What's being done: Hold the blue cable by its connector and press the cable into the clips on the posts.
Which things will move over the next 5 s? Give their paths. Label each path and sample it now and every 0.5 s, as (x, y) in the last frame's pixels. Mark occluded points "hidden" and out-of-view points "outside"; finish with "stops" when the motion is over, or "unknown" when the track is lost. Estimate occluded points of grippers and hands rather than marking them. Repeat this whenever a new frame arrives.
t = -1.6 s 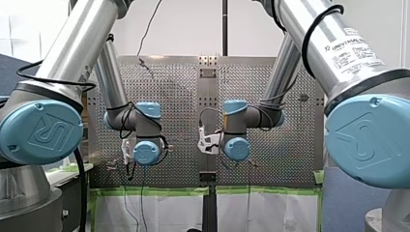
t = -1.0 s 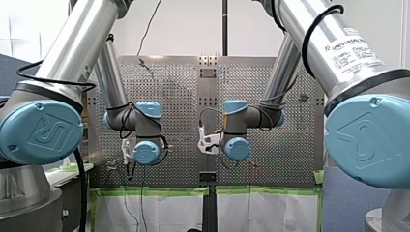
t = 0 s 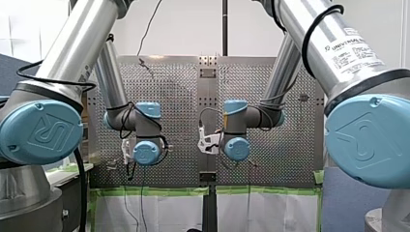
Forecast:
blue cable: (158, 160) (158, 160) (158, 160) (158, 160) (158, 160) (158, 160) (158, 160) (158, 160) (157, 160) (152, 160) (148, 159)
robot's right gripper: (218, 138) (218, 138) (218, 138) (218, 138) (218, 138) (218, 138) (218, 138) (219, 138) (219, 138) (214, 150) (214, 149)

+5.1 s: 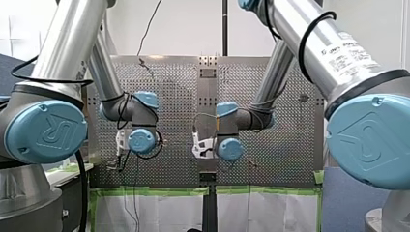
blue cable: (148, 158) (144, 147) (142, 135) (137, 127) (129, 123) (125, 122) (120, 122) (119, 122) (116, 123) stops
robot's left gripper: (156, 138) (150, 123) (151, 102) (148, 79) (139, 62) (133, 66) (127, 60) (129, 64) (124, 64) stops
robot's right gripper: (213, 145) (206, 119) (200, 91) (200, 69) (198, 70) (192, 63) (187, 61) (186, 63) (187, 62) (188, 62) (191, 67)

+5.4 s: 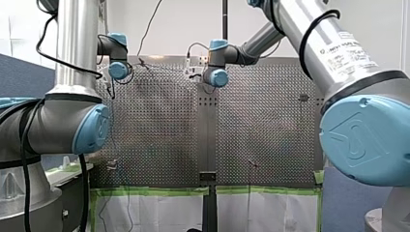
blue cable: (117, 127) (119, 127) (123, 127) (126, 127) stops
robot's left gripper: (127, 68) (129, 68) (130, 69) (131, 70) (131, 65) (134, 67) (137, 61) (137, 61) (138, 60) (139, 60) (147, 60)

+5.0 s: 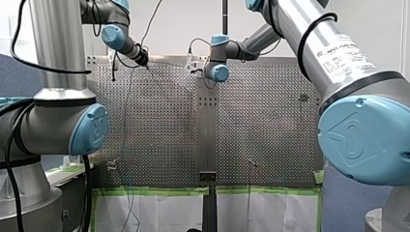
blue cable: (127, 128) (127, 128) (126, 128) (126, 128) (126, 128) (123, 130) (122, 132) (126, 132) (130, 133) (134, 137) (138, 143)
robot's left gripper: (147, 60) (150, 58) (154, 65) (154, 64) (155, 61) (154, 64) (161, 79) (172, 97) (178, 115) (182, 130) (186, 143)
robot's right gripper: (196, 68) (196, 68) (196, 68) (196, 68) (196, 68) (197, 71) (198, 82) (207, 92) (212, 120) (218, 141) (228, 163)

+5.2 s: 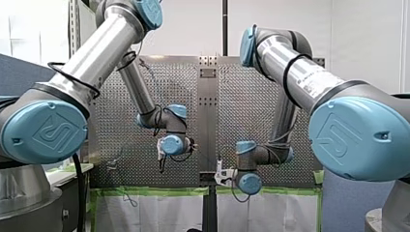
blue cable: (140, 145) (152, 153) (168, 145) (171, 143) (175, 142) (178, 140) (180, 137) (181, 134) (182, 131) stops
robot's left gripper: (192, 145) (207, 149) (219, 159) (224, 173) (229, 189) (235, 192) (239, 181) (243, 170) stops
robot's right gripper: (233, 174) (247, 195) (260, 185) (268, 171) (276, 161) (287, 169) (290, 164) (296, 166) (296, 164) (295, 162) (294, 160)

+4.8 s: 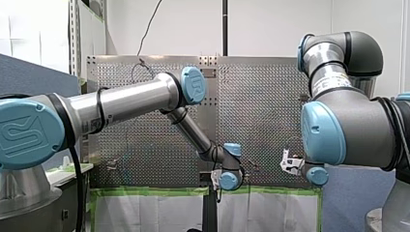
blue cable: (182, 129) (182, 128) (182, 126) (181, 124) (181, 123) (181, 124) (181, 124) (180, 126) (178, 132) (176, 137) (174, 140)
robot's left gripper: (241, 171) (241, 166) (241, 158) (236, 155) (234, 150) (233, 157) (232, 159) (234, 162) (237, 154) (231, 160) (238, 169)
robot's right gripper: (295, 161) (293, 156) (287, 152) (286, 150) (283, 152) (282, 152) (281, 153) (282, 155) (282, 163) stops

